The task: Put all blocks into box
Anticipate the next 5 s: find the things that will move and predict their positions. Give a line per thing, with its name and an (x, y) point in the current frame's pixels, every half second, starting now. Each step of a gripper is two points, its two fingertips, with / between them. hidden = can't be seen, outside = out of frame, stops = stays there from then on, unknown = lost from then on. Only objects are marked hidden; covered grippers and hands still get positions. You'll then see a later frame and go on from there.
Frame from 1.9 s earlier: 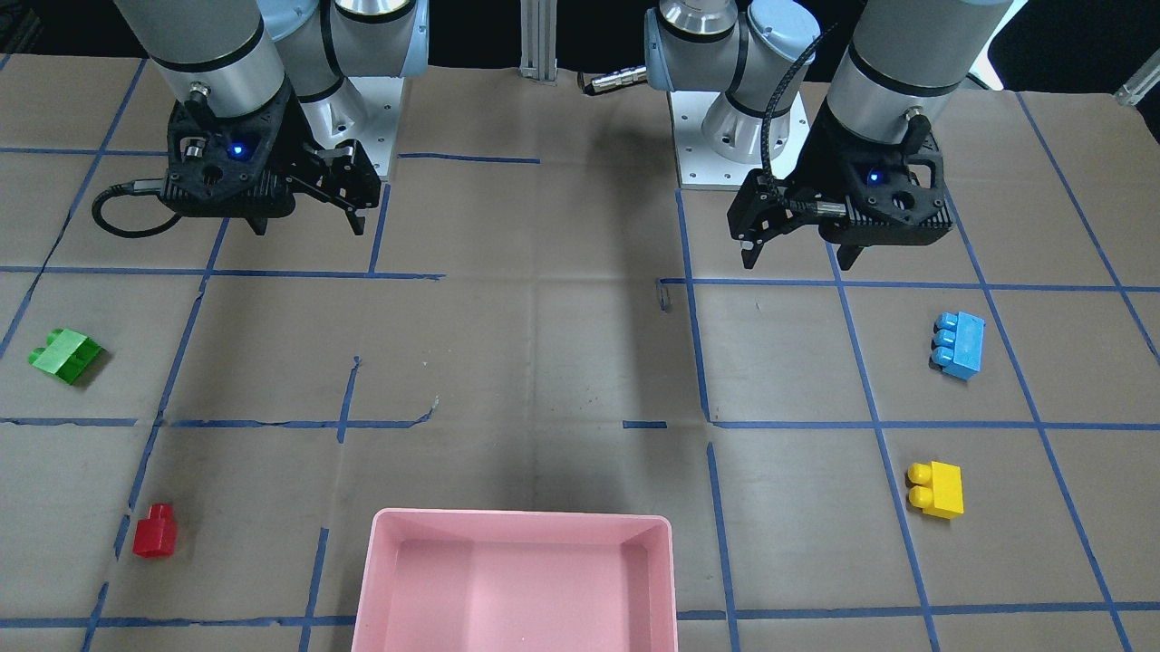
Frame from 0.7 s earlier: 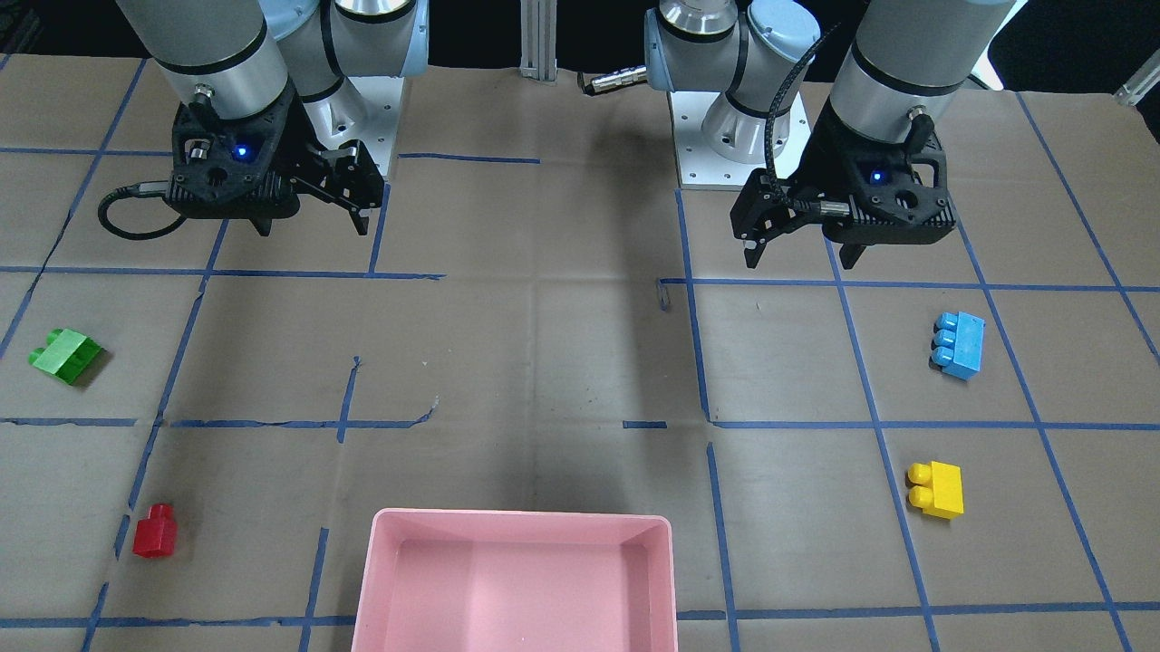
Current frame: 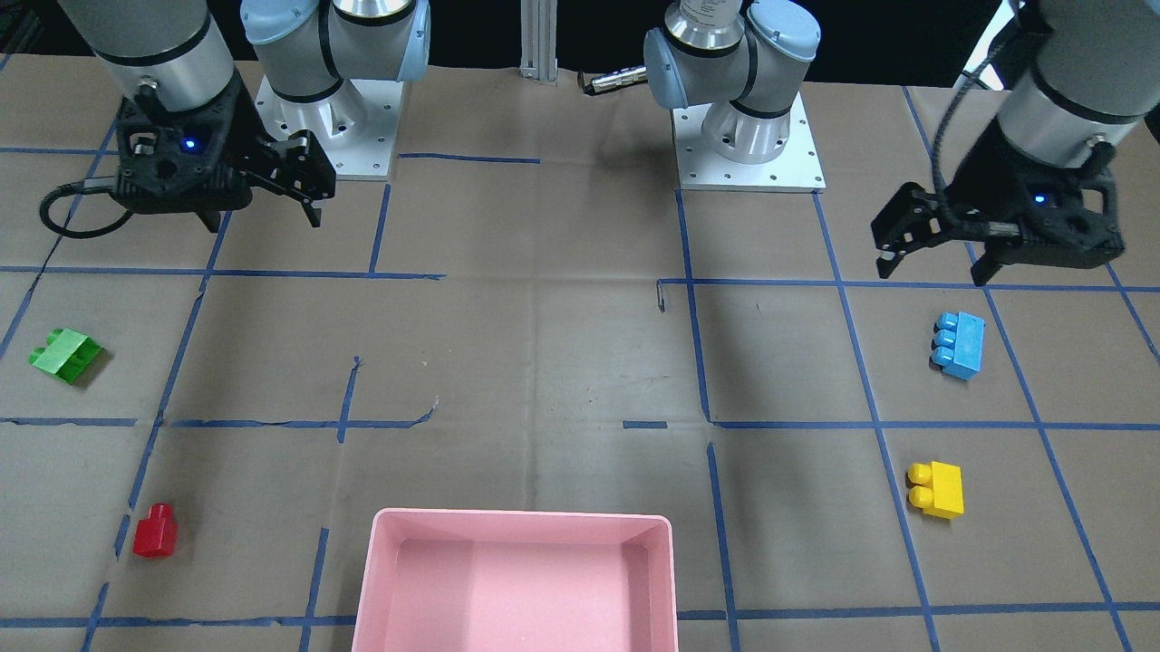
robot's left gripper: (985, 279)/(899, 271) (1122, 264)/(1043, 250) (1142, 288)/(1067, 263) (1085, 322)/(1018, 295) (1033, 347)/(969, 325) (996, 363)/(937, 341) (984, 363)/(928, 341) (979, 362)/(924, 339) stops
robot's right gripper: (295, 221)/(203, 226) (103, 230)/(8, 238) (23, 297)/outside (45, 332)/outside (73, 342)/(1, 340) (78, 344)/(12, 340) (87, 349)/(24, 344) (85, 349)/(25, 343) (80, 352)/(20, 346) (81, 356)/(23, 350) (73, 356)/(31, 353)

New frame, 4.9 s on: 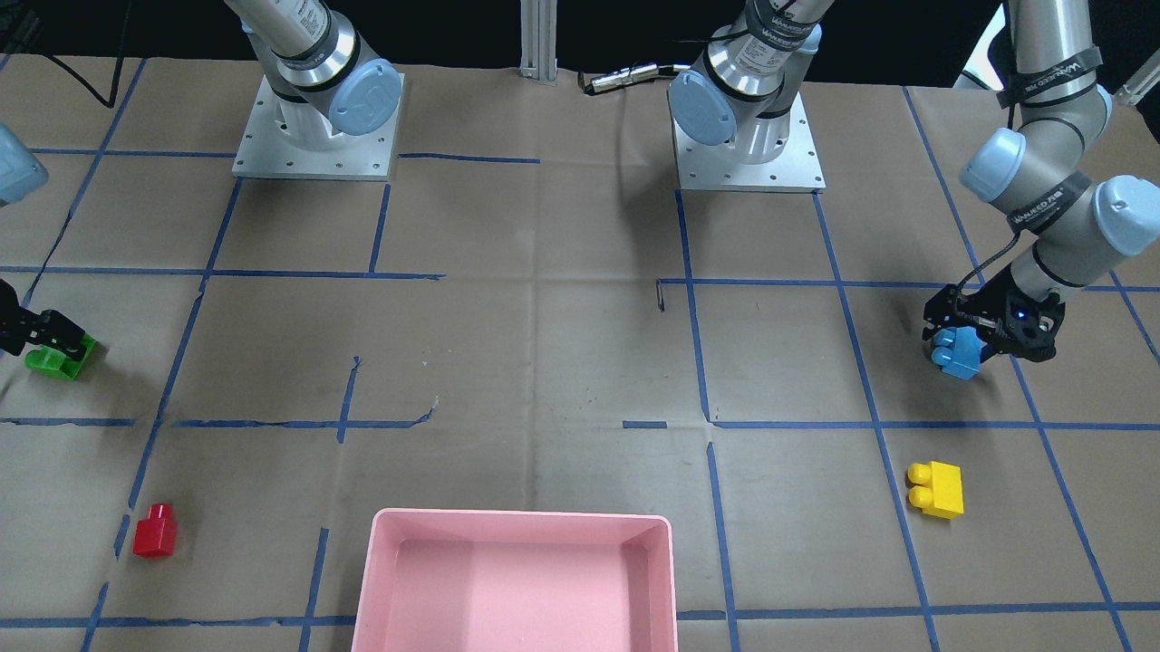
green block: (62, 355) (22, 353) (84, 405) (152, 459) (422, 588) (506, 620) (544, 630) stops
blue block: (959, 344) (966, 349) (978, 347) (990, 344) (1067, 352) (1090, 365) (1075, 387) (848, 485) (684, 560) (625, 600) (588, 619)
robot's left gripper: (972, 357)/(925, 338) (975, 359)/(936, 344) (982, 356)/(946, 343) (1000, 351)/(961, 339) (1071, 358)/(1023, 344) (1127, 370)/(1070, 356) (1028, 405)/(973, 401) (884, 489)/(826, 495) (679, 553)/(621, 566) (604, 588)/(552, 601) (614, 598)/(537, 618)
robot's right gripper: (76, 356)/(33, 353) (48, 356)/(1, 353) outside (166, 445)/(99, 472) (459, 563)/(405, 609) (551, 589)/(482, 650) (477, 580)/(390, 647) (203, 508)/(98, 546) (130, 524)/(36, 541) (171, 530)/(95, 540) (191, 522)/(131, 529)

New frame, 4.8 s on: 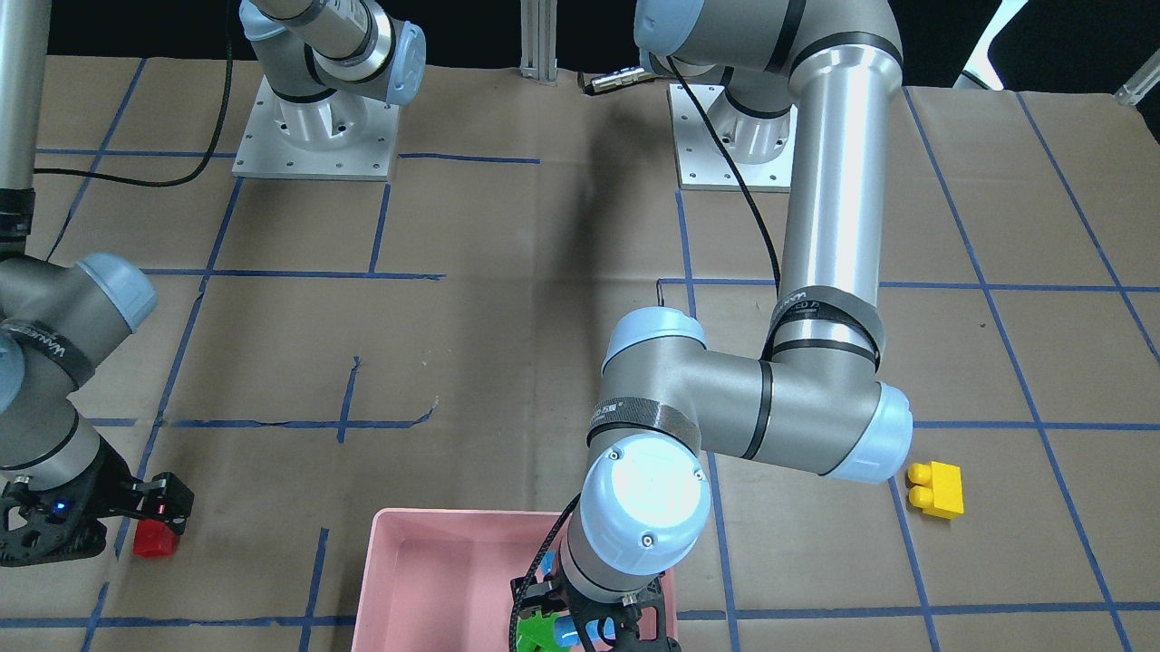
blue block: (584, 628) (599, 597) (611, 574) stops
red block: (156, 531) (154, 532) (163, 528) (205, 511) (246, 494) (297, 486) (403, 527) (509, 568) (576, 595) stops
yellow block: (935, 489) (935, 489) (935, 489) (935, 489) (935, 489) (935, 489) (935, 491) (935, 492) (945, 494) (970, 496) (962, 498)
robot's left gripper: (606, 597)/(543, 613) (657, 583)/(569, 605) (861, 493)/(766, 504) (1021, 421)/(935, 414) (1050, 424)/(973, 409) (1005, 444)/(934, 422) (984, 477)/(918, 452) (964, 495)/(902, 471) (952, 496)/(901, 475) (960, 504)/(918, 489) (1015, 485)/(967, 473)
robot's right gripper: (191, 523)/(123, 531) (175, 526)/(146, 530) (169, 527)/(140, 530) (139, 519)/(108, 523) (149, 492)/(115, 495) (347, 478)/(314, 479) (518, 544)/(487, 551) (547, 581)/(492, 598) (513, 536)/(427, 561) (422, 390)/(333, 406) (377, 248)/(282, 260)

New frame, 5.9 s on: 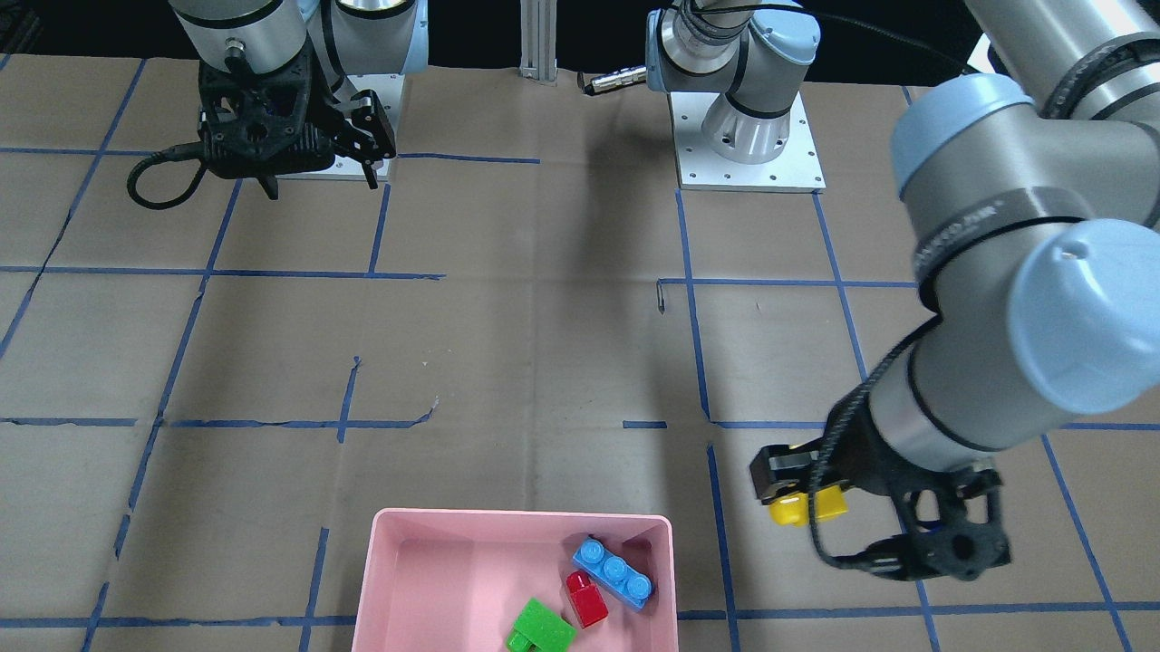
yellow block: (807, 498) (669, 583) (569, 645) hidden hidden hidden hidden hidden hidden hidden hidden
robot's left gripper: (829, 485)/(771, 492) (646, 581)/(589, 594) (611, 624)/(555, 638) (642, 607)/(556, 625) (799, 467)/(704, 469) (819, 301)/(732, 294) (827, 263)/(741, 253) (849, 264)/(762, 256) stops

